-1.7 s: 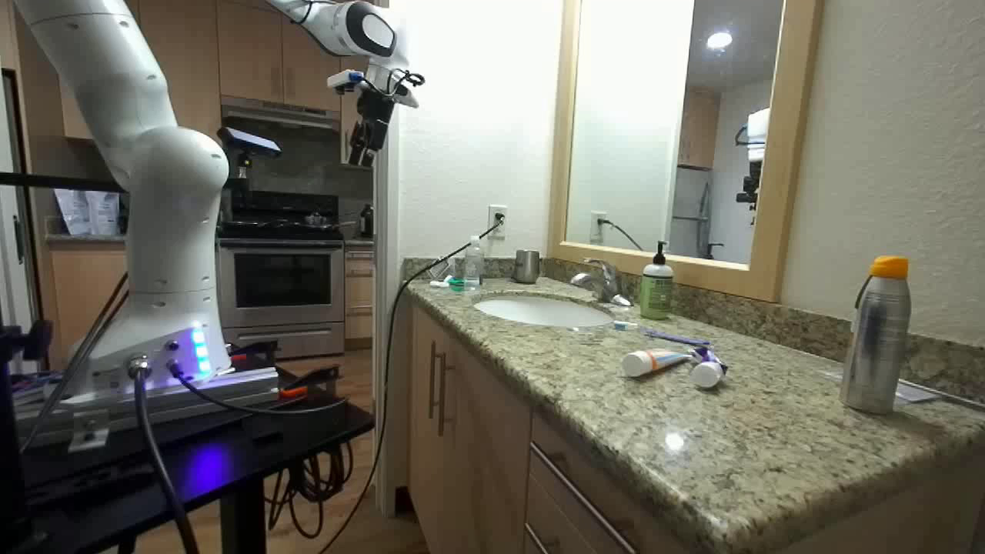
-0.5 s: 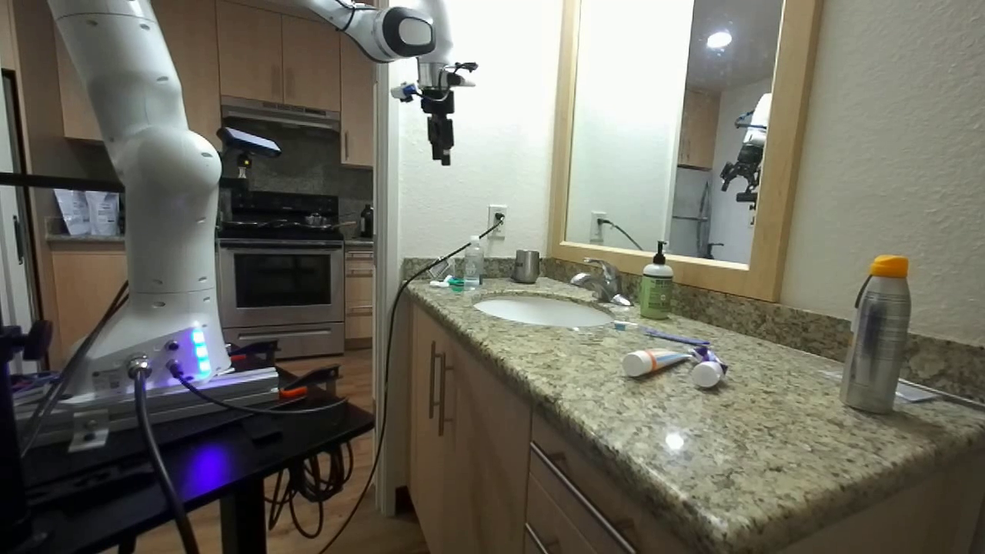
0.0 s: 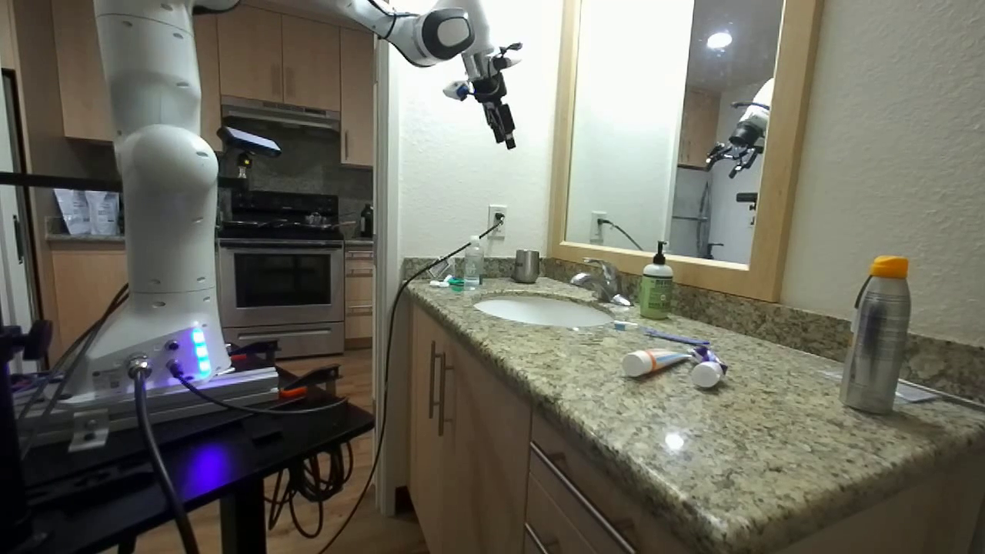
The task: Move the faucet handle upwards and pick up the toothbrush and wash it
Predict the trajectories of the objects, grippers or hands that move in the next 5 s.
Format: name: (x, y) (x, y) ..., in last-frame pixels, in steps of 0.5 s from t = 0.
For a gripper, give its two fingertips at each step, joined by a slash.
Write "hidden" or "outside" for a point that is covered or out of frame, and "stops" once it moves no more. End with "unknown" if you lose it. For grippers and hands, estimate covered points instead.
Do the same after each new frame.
gripper: (513, 148)/(501, 143) (550, 162)/(533, 160) (582, 204)/(566, 200) (586, 206)/(569, 204) (594, 242)/(577, 243) (590, 249)/(574, 251) (593, 259)/(576, 259) (595, 263)/(579, 262) (595, 265)/(581, 263) stops

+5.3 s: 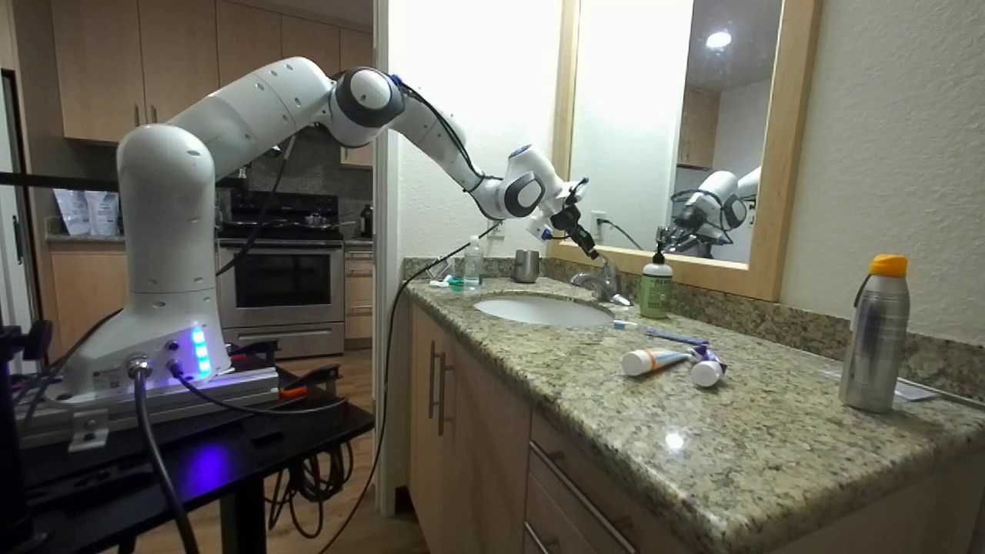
gripper: (594, 256)/(589, 254) (590, 185)/(585, 181) (571, 156)/(560, 150) (563, 96)/(557, 101) (587, 140)/(593, 139) (628, 206)/(649, 199) (631, 215)/(650, 210) (645, 251)/(662, 248) (668, 283)/(686, 278) (671, 295)/(691, 287) (666, 296)/(676, 290)

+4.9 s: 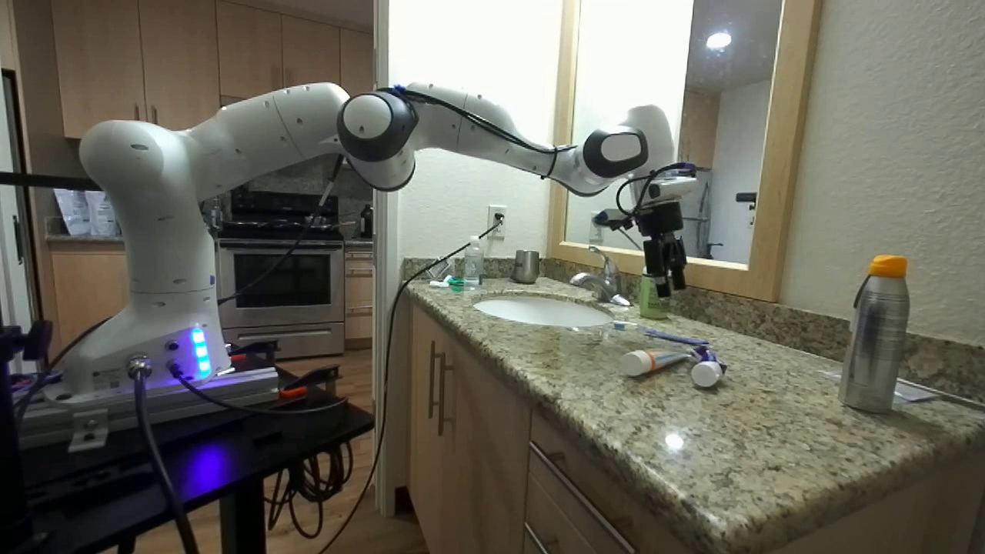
gripper: (667, 297)/(679, 290) (665, 308)/(676, 301) (677, 308)/(689, 301) (675, 323)/(690, 316) (672, 322)/(687, 314) (666, 327)/(680, 320) (661, 333)/(674, 325) (670, 346)/(691, 338) (674, 348)/(694, 341) (682, 346)/(689, 343) (672, 343)/(675, 342)

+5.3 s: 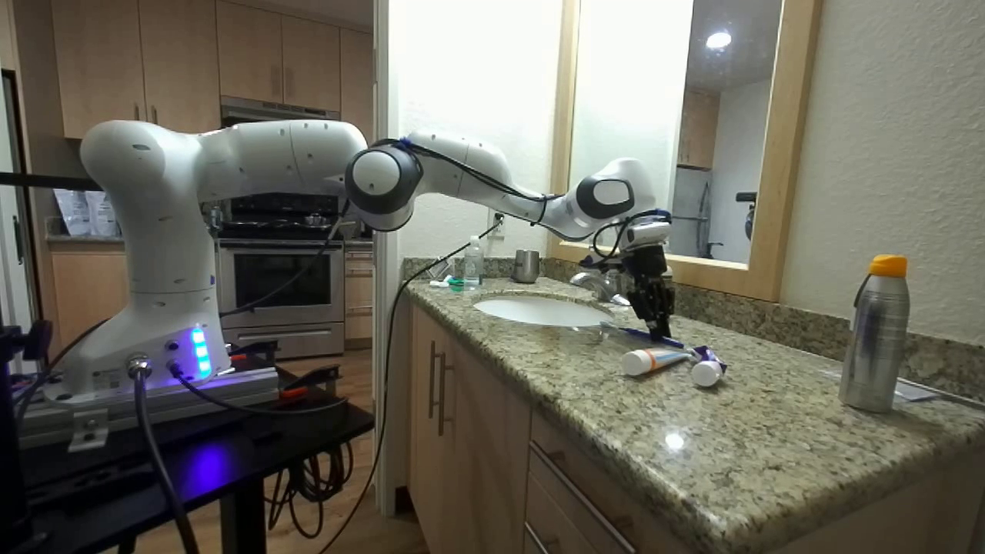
gripper: (658, 340)/(664, 339) (652, 339)/(659, 337) (653, 338)/(673, 335) (654, 342)/(674, 340) (675, 351)/(682, 350) (669, 350)/(681, 348) (639, 335)/(662, 332) (635, 340)/(663, 340) (641, 337)/(670, 337) (646, 337)/(677, 337) (646, 345)/(671, 345)

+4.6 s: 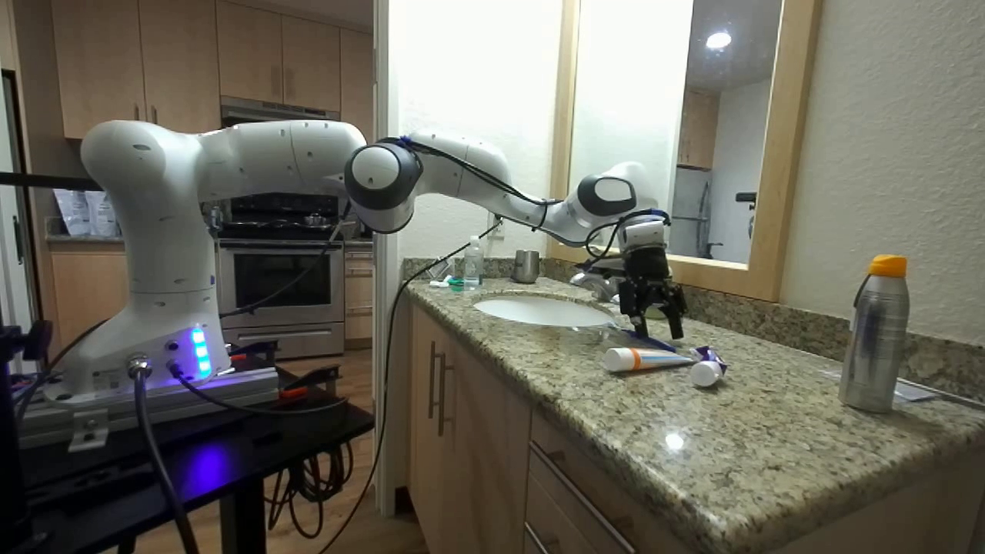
blue and white toothbrush: (642, 337) (639, 338) (636, 339) (632, 334) (620, 302) (627, 283) (632, 271) (631, 276) (628, 282) (615, 288) (600, 286)
gripper: (645, 339)/(676, 338) (649, 346)/(670, 346) (660, 348)/(664, 348) (661, 349)/(664, 349) (648, 314)/(650, 314) (661, 272)/(663, 272) (665, 269)/(665, 268) (665, 272)/(665, 271) (659, 278)/(659, 277) (640, 292)/(640, 292) (632, 292)/(633, 292)

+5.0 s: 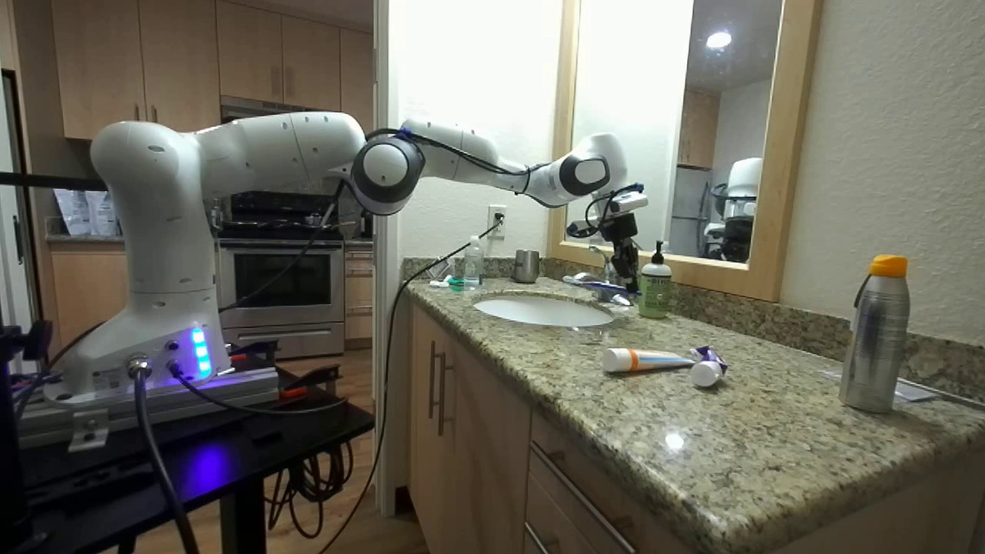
blue and white toothbrush: (600, 286) (597, 285) (597, 284) (614, 296) (612, 309) (608, 306) stops
gripper: (632, 292)/(633, 292) (625, 290)/(626, 289) (628, 289)/(629, 288) (645, 302)/(646, 300) (640, 315)/(640, 313) (631, 312)/(632, 310) (630, 309)/(631, 307) stops

